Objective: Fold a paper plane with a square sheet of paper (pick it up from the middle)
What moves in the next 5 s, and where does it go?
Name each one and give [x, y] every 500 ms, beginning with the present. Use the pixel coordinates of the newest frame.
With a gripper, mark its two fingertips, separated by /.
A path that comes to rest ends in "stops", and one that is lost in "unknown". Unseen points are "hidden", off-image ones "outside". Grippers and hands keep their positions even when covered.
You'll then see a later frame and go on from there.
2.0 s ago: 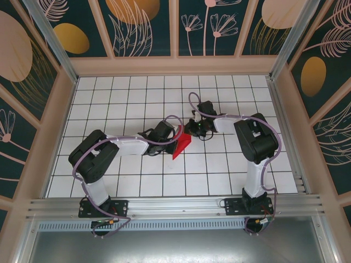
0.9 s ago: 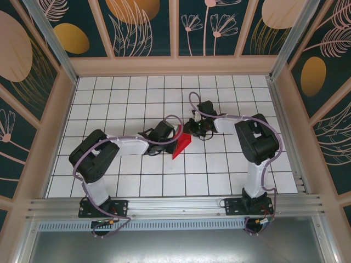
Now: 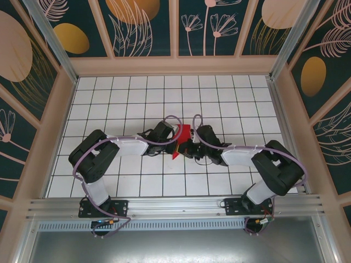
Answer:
robot's right gripper: [177, 150]/[178, 150] [175, 152]/[175, 152] [174, 154]/[175, 154] [175, 155]/[175, 155] [173, 158]/[174, 158] [178, 149]/[179, 150] [179, 152]/[180, 152] [182, 145]/[182, 145] [183, 148]/[183, 148] [186, 141]/[187, 142] [187, 142]/[188, 142]

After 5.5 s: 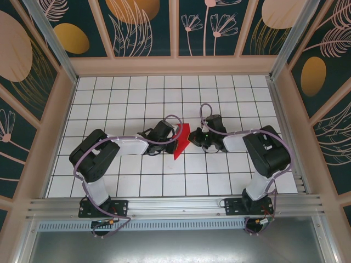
robot's left gripper: [175, 146]/[175, 146] [175, 146]/[175, 146] [175, 145]/[175, 146] [168, 141]/[175, 143] [184, 146]/[185, 146] [182, 153]/[183, 153] [180, 154]/[180, 154] [176, 155]/[176, 155] [171, 160]/[172, 160] [179, 145]/[180, 145] [174, 150]/[175, 150]

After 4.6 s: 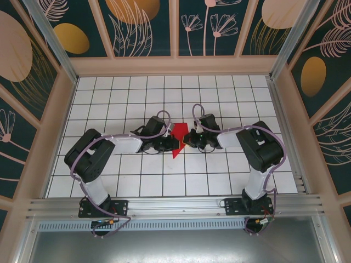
red folded paper: [178, 137] [178, 137] [177, 136] [177, 136] [177, 136] [176, 138] [173, 140] [173, 140] [173, 141] [175, 144] [174, 144]
robot's left gripper: [179, 147]/[180, 146] [174, 150]/[174, 150] [173, 150]/[174, 150] [173, 150]/[174, 150] [173, 150]/[174, 150] [169, 152]/[169, 152] [167, 146]/[168, 146] [166, 146]/[167, 146] [165, 146]/[167, 146] [160, 144]/[167, 145] [165, 152]/[174, 155]
robot's right gripper: [183, 142]/[184, 142] [183, 140]/[184, 141] [177, 144]/[178, 144] [180, 145]/[180, 145] [188, 137]/[189, 138] [191, 134]/[194, 136] [186, 139]/[191, 142] [179, 138]/[184, 142] [175, 134]/[177, 135] [178, 138]/[178, 138] [178, 137]/[180, 139]

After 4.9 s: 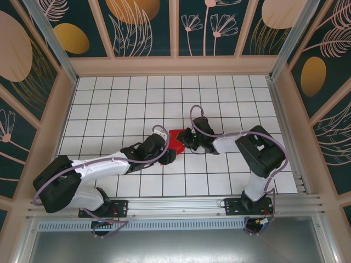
red folded paper: [174, 144] [174, 144] [175, 144] [175, 144] [175, 144] [177, 145] [177, 146] [179, 146] [181, 146] [184, 145] [184, 144]
robot's left gripper: [165, 150]/[174, 153] [165, 154]/[175, 157] [164, 154]/[171, 156] [164, 154]/[171, 156] [166, 155]/[168, 155] [168, 157]/[169, 157] [170, 156]/[171, 156] [173, 157]/[173, 157] [175, 157]/[175, 157] [178, 155]/[178, 155] [179, 154]/[179, 154]
robot's right gripper: [177, 138]/[179, 140] [176, 135]/[178, 137] [174, 134]/[176, 136] [175, 134]/[176, 135] [175, 134]/[176, 135] [182, 125]/[188, 130] [182, 134]/[184, 135] [177, 141]/[178, 141] [179, 141]/[180, 142] [182, 140]/[183, 141] [183, 141]/[183, 142]

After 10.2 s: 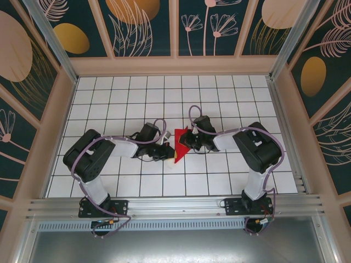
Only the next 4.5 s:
robot's left gripper: [176, 157]/[176, 157] [176, 159]/[176, 159] [174, 161]/[175, 161] [167, 158]/[169, 157] [177, 147]/[179, 146] [177, 152]/[179, 151] [174, 155]/[176, 154] [175, 151]/[177, 150] [177, 158]/[179, 158] [176, 159]/[178, 159]

